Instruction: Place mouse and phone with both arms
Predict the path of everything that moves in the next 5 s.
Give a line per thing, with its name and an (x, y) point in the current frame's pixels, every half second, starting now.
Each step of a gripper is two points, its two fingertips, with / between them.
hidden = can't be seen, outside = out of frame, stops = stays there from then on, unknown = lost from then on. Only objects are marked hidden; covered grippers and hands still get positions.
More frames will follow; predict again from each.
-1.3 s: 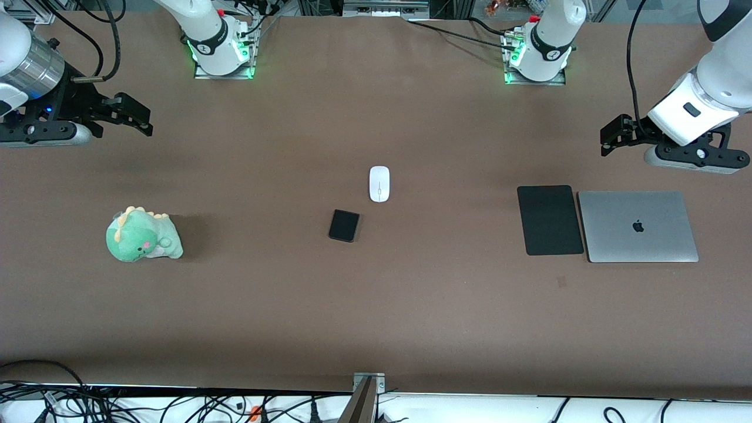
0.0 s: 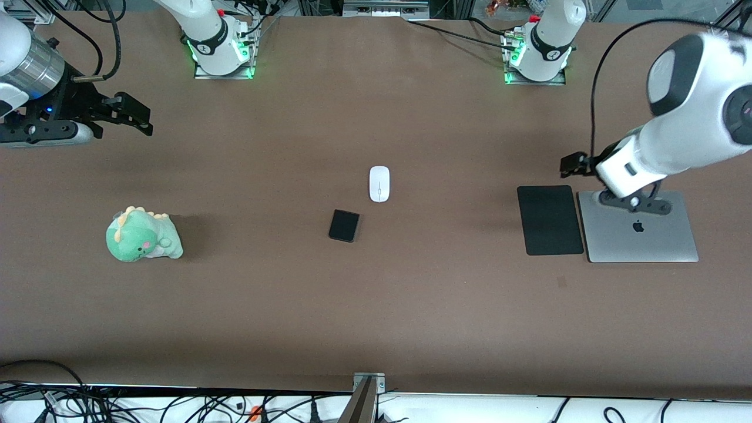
white computer mouse: (380, 183) (380, 183) (380, 183) (380, 183) (380, 183) (380, 183) hidden hidden (550, 223) stops
robot's left gripper: (562, 174)/(601, 181) (468, 188)/(504, 193) (383, 188)/(417, 188) (364, 186)/(394, 185) (367, 186)/(393, 185) (370, 190)/(389, 189) (423, 205)/(445, 200) (526, 215)/(550, 215) (545, 227)/(566, 229) (537, 226)/(562, 229) (554, 215)/(590, 219)
robot's right gripper: (104, 135)/(149, 132) (104, 135)/(150, 133) (105, 136)/(150, 134) (105, 137)/(150, 134) (106, 139)/(151, 137) (110, 142)/(154, 140) (158, 171)/(200, 171) (248, 204)/(284, 208) (308, 217)/(339, 226) (330, 217)/(358, 226) (331, 218)/(358, 225)

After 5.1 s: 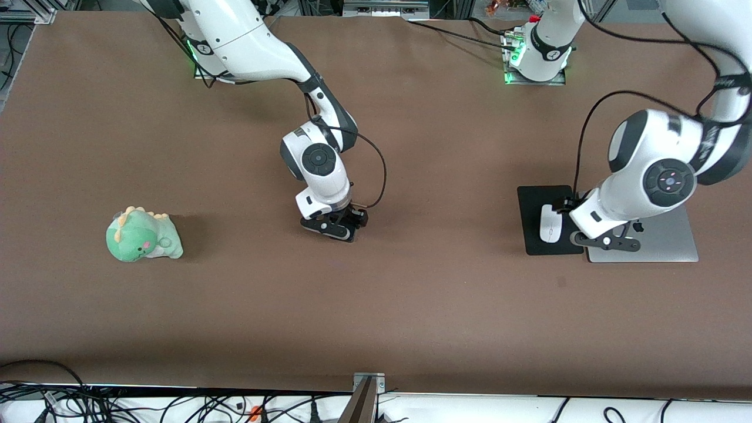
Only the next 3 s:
small black phone: (344, 226) (315, 236) (250, 248) (233, 249) stops
robot's left gripper: (560, 210)/(598, 214) (593, 189)/(638, 197) (630, 186)/(676, 194) (632, 174)/(681, 179) (630, 170)/(678, 175) (630, 168)/(677, 173) (637, 169)/(685, 172)
robot's right gripper: (332, 218)/(357, 225) (302, 232)/(327, 237) (233, 244)/(261, 245) (218, 245)/(245, 245) (214, 245)/(244, 245) (196, 246)/(230, 245) (133, 197)/(175, 198)

